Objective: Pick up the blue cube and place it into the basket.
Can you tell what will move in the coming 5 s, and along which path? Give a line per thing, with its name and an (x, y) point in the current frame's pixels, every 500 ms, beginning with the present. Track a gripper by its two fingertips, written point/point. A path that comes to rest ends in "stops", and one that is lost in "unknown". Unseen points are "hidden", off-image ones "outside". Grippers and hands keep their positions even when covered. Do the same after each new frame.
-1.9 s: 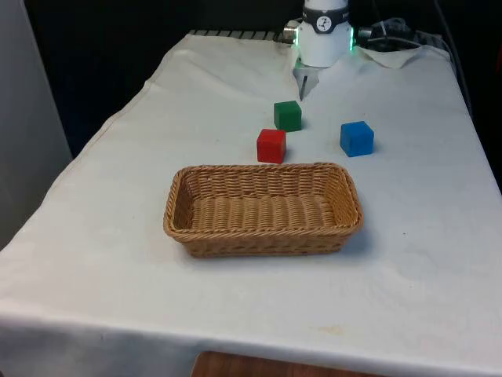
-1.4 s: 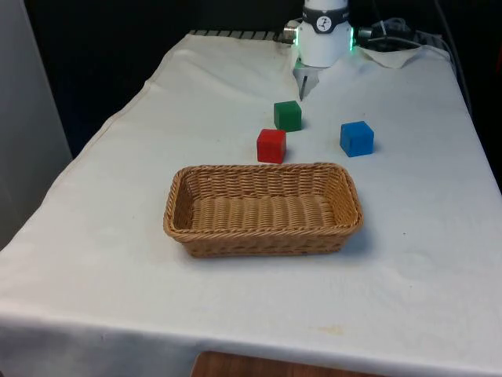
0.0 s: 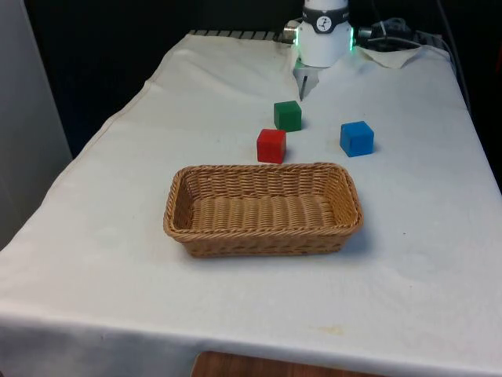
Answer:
robot gripper: outside outside outside (338, 29)/(393, 24) (343, 55)/(396, 50) (344, 72)/(396, 66) (342, 86)/(392, 80) (341, 104)/(389, 98) (340, 122)/(388, 115) (340, 134)/(386, 127) (342, 141)/(384, 134)

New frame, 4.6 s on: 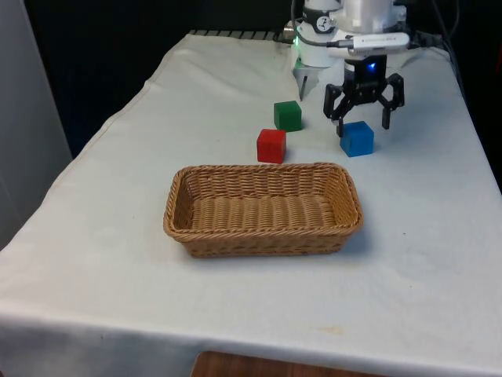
blue cube: (357, 139) (357, 139) (358, 139) (360, 136) (364, 127) (362, 112) (358, 96) (354, 79) (345, 80) (340, 90) (332, 106)
robot gripper: (340, 137)/(386, 129) (342, 142)/(384, 135) (344, 148)/(382, 141) (346, 149)/(380, 142) (349, 141)/(378, 136) (346, 127)/(376, 122) (341, 112)/(373, 106) (337, 96)/(370, 90) (326, 97)/(361, 92) (320, 108)/(357, 104) (312, 124)/(350, 121)

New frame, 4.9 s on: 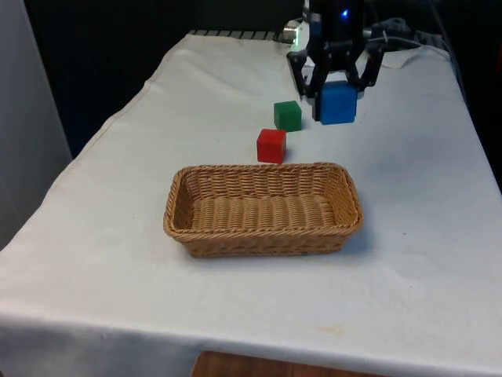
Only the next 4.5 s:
blue cube: (337, 102) (312, 120) (286, 139) (261, 161) (248, 186) (243, 201) (241, 207) stops
robot gripper: (317, 120)/(355, 117) (292, 138)/(330, 135) (267, 155)/(305, 153) (242, 178)/(280, 177) (228, 201)/(266, 199) (223, 215)/(263, 214) (216, 215)/(269, 214) (211, 209)/(271, 208) (211, 185)/(272, 183) (213, 152)/(274, 151)

